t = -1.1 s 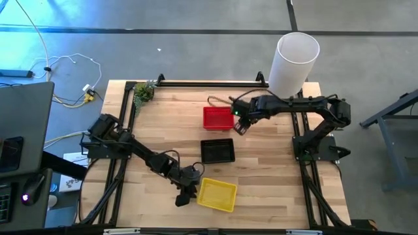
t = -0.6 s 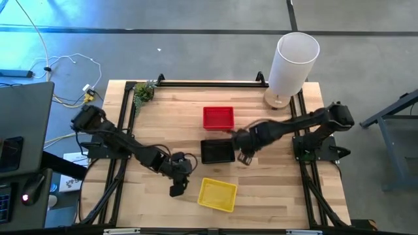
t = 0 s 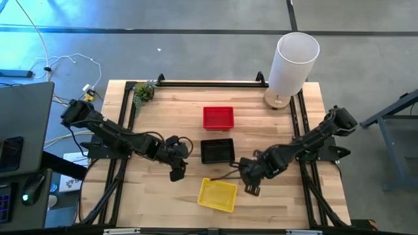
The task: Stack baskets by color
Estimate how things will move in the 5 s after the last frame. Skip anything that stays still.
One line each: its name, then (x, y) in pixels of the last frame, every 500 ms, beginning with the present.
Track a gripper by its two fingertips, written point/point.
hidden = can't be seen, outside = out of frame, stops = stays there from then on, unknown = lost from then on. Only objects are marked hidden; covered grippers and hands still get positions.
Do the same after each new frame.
robot's left gripper: (187, 159)/(187, 164) (188, 155)/(188, 160) (187, 156)/(188, 160) (187, 156)/(188, 160) (187, 156)/(188, 161) (186, 158)/(186, 163) (181, 150)/(181, 155) (176, 149)/(175, 153) (169, 136)/(169, 140) (162, 132)/(162, 137) (164, 140)/(163, 145)
robot's right gripper: (248, 179)/(249, 173) (244, 206)/(244, 200) (235, 225)/(234, 219) (231, 226)/(231, 220) (231, 213)/(231, 208) (232, 211)/(231, 205) (224, 176)/(223, 170) (232, 151)/(231, 145) (241, 140)/(241, 135) (251, 137)/(251, 132) (254, 137)/(254, 132)

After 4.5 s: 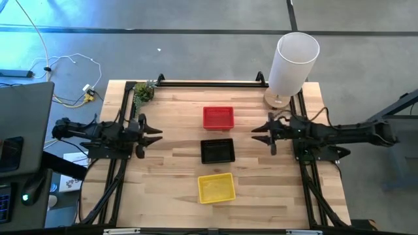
robot's right gripper: (251, 137)/(251, 132) (254, 137)/(254, 132) (258, 133)/(258, 128) stops

